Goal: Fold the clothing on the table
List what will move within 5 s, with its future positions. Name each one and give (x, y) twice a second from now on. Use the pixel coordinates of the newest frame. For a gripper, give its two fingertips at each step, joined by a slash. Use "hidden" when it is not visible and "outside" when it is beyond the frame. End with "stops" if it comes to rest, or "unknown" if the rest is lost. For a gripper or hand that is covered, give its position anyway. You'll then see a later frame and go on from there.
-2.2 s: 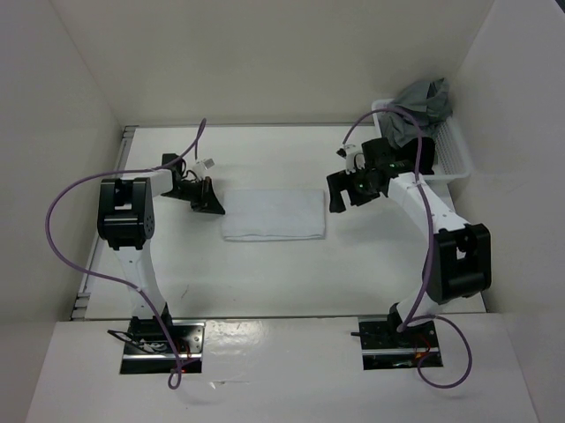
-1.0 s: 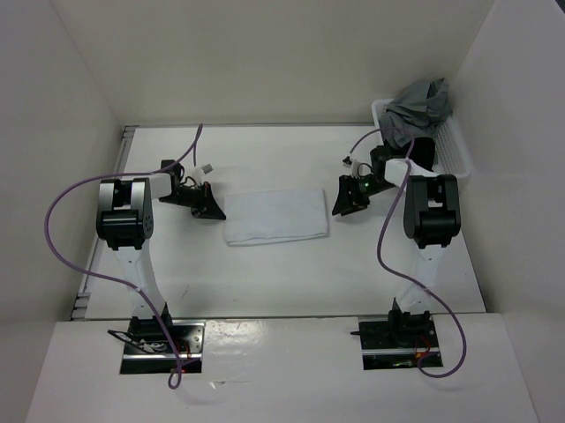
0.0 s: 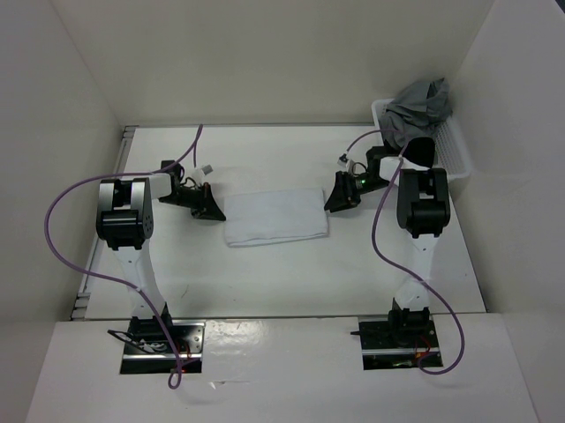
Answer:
white folded cloth: (276, 217) (277, 218) (280, 218) (283, 218) (286, 216) (294, 213) (291, 214) (284, 215) (280, 214) stops
robot's left gripper: (225, 219)/(225, 219) (227, 220)/(227, 220) (230, 221)/(230, 221) (233, 221)/(233, 221) (234, 221)/(234, 221) (244, 222)/(244, 222) (249, 222)/(249, 222) stops
robot's right gripper: (324, 209)/(330, 211) (323, 209)/(328, 211) (323, 209)/(328, 211) (325, 211)/(327, 212) (328, 211)/(328, 211) (337, 198)/(337, 198) (323, 194)/(323, 194) (304, 198)/(304, 198) (290, 202)/(290, 202) (278, 204)/(278, 204) (273, 209)/(273, 209)

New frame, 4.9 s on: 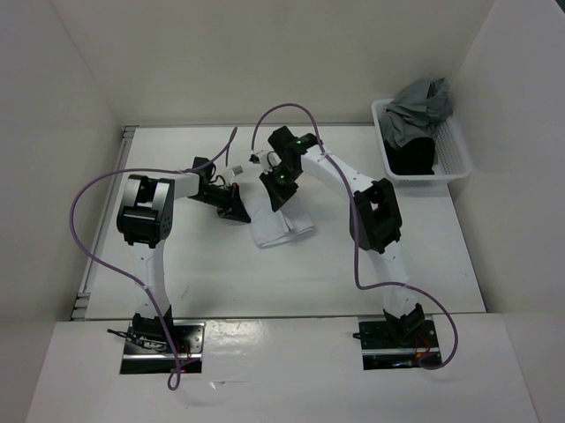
robot's left gripper: (251, 221)/(251, 221) (251, 221)/(251, 221) (251, 221)/(251, 221) (251, 221)/(251, 221) (251, 221)/(251, 221) (241, 217)/(246, 216) (243, 183)/(254, 187) (268, 196)/(273, 197) (253, 210)/(256, 207) (244, 206)/(248, 205) (157, 188)/(183, 197)
robot's right gripper: (274, 211)/(274, 211) (269, 211)/(269, 211) (264, 211)/(264, 211) (260, 210)/(261, 209) (252, 214)/(256, 211) (256, 223)/(270, 207) (340, 206)/(363, 193) (377, 214)/(404, 208) (379, 214)/(407, 209) (380, 213)/(408, 206) (406, 207)/(441, 206)

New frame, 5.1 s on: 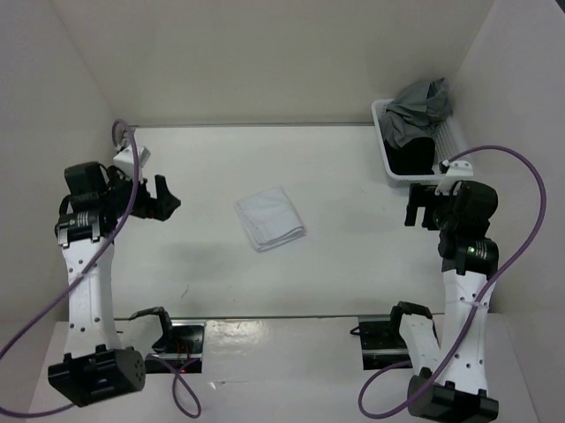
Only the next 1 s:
robot's left gripper: (152, 193)/(180, 200) (108, 213)/(143, 210) (111, 214)/(144, 211)
robot's right gripper: (409, 206)/(444, 206) (420, 203)/(456, 208) (426, 202)/(463, 208)

